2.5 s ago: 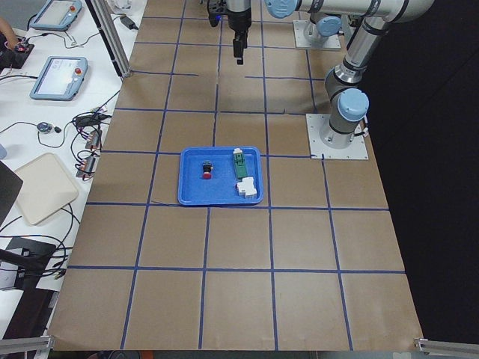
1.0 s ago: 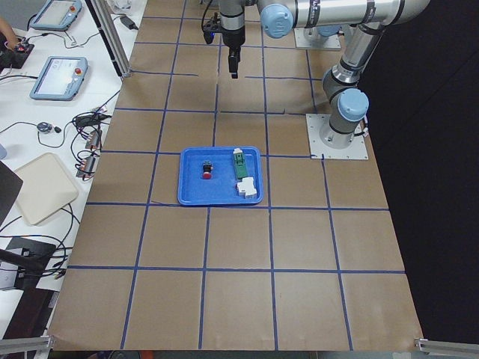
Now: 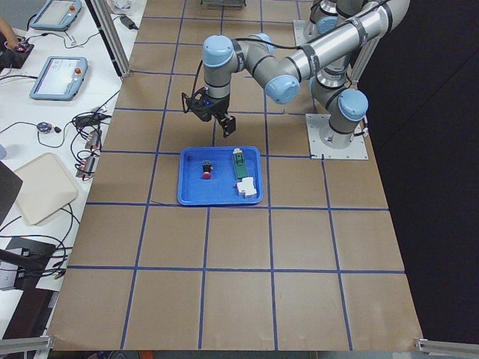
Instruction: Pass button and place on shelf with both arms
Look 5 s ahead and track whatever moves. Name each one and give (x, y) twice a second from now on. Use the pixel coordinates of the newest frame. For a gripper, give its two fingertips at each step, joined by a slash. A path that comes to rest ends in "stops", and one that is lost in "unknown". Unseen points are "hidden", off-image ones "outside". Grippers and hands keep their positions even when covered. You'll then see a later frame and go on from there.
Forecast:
robot's left gripper: (227, 135)/(211, 121) (220, 157)/(200, 145) (215, 162)/(193, 155) (216, 169)/(194, 166) (216, 172)/(195, 171) (217, 174)/(196, 174) (217, 174)/(198, 175) (212, 174)/(203, 174) (211, 162)/(202, 162) (207, 119)/(197, 118) (211, 73)/(202, 73)

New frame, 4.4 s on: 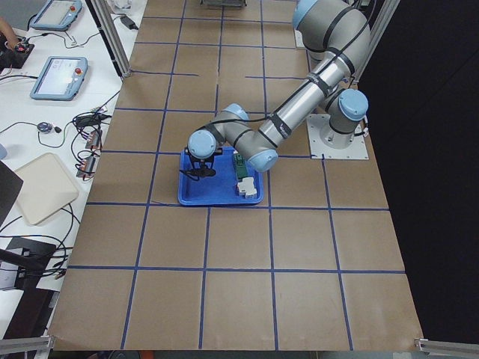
robot's left gripper: (207, 130)/(198, 130) (210, 82)/(200, 82) (216, 51)/(207, 51) (223, 34)/(214, 35) (230, 23)/(221, 23) (232, 17)/(224, 17) (234, 14)/(225, 15) (236, 10)/(228, 11) (239, 5)/(231, 6) (241, 2)/(233, 3) (242, 1)/(233, 2)

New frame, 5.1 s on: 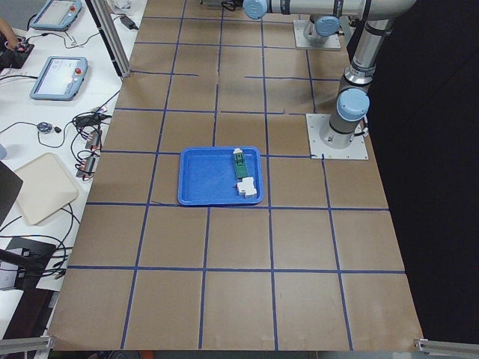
robot's left gripper: (242, 1)/(233, 2) outside outside outside outside outside (227, 24)/(208, 20) (225, 67)/(207, 57) (234, 81)/(220, 68) (234, 79)/(229, 64) (239, 69)/(240, 54)

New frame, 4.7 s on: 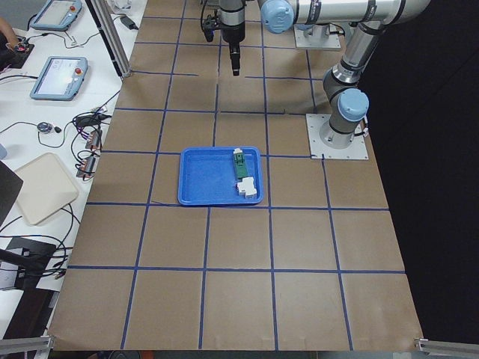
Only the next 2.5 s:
robot's left gripper: (236, 77)/(235, 62) (239, 67)/(242, 52) stops

